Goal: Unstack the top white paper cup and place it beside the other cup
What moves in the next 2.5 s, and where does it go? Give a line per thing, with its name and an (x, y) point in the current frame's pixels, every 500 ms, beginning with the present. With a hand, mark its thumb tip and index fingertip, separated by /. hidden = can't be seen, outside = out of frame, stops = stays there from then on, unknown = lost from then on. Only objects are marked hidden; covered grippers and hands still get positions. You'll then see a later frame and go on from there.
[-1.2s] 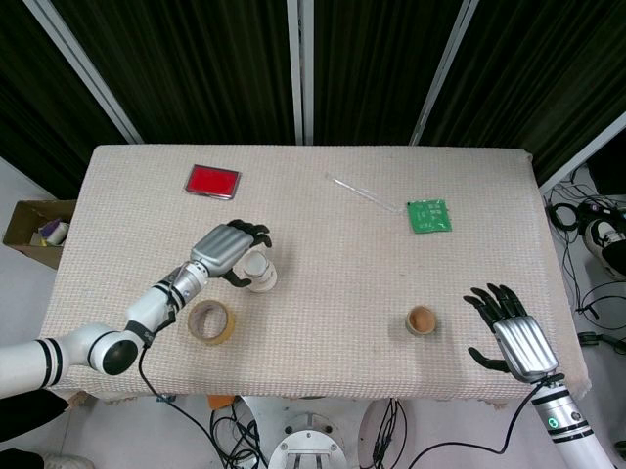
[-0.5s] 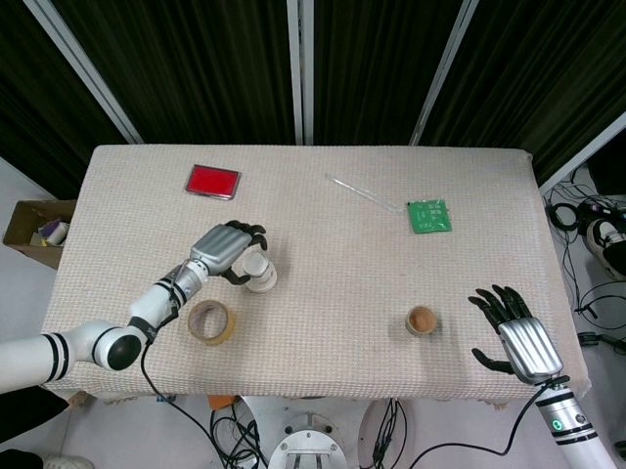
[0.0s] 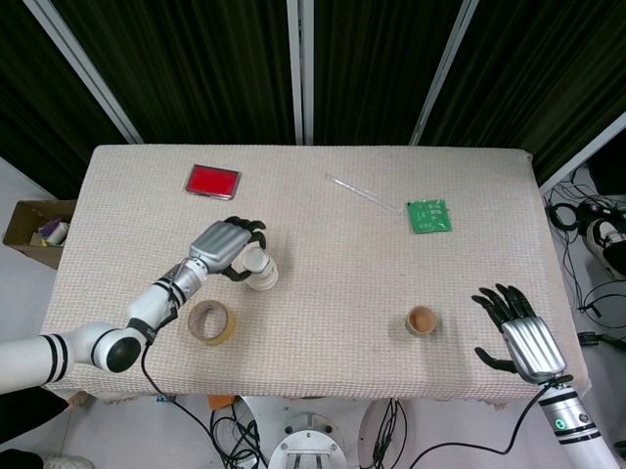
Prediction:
white paper cup: (259, 266) (249, 238) (248, 222) (254, 229) (260, 239) (260, 240)
left robot hand: (250, 273)/(263, 247) (237, 247)/(247, 219) (239, 230)/(246, 201) (248, 234)/(254, 209) (254, 244)/(262, 220) (253, 235)/(264, 207)
right robot hand: (475, 348)/(471, 297) (477, 347)/(475, 295) (481, 347)/(479, 295) (483, 347)/(482, 295) stops

